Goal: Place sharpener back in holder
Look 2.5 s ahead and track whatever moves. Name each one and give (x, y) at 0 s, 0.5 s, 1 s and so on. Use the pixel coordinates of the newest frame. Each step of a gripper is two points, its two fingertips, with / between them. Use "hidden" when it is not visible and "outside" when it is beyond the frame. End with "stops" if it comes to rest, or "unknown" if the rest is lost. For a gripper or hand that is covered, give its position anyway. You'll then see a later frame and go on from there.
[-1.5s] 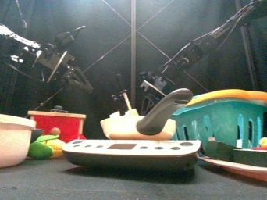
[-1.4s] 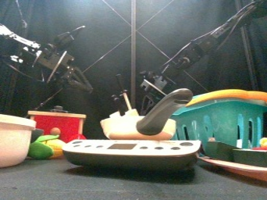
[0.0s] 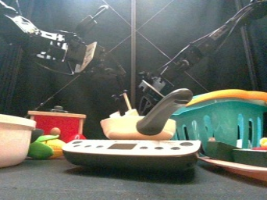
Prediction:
black-handled knife sharpener: (125, 94) (126, 94) (129, 99) (131, 103) (134, 109) (135, 111)
left gripper: (120, 83)/(126, 74) (121, 85)/(125, 77) (124, 87)/(127, 82) (127, 91)/(131, 87) (131, 97)/(133, 94) (132, 99)/(134, 96)
right gripper: (138, 125)/(136, 120) (133, 124)/(132, 120) stops

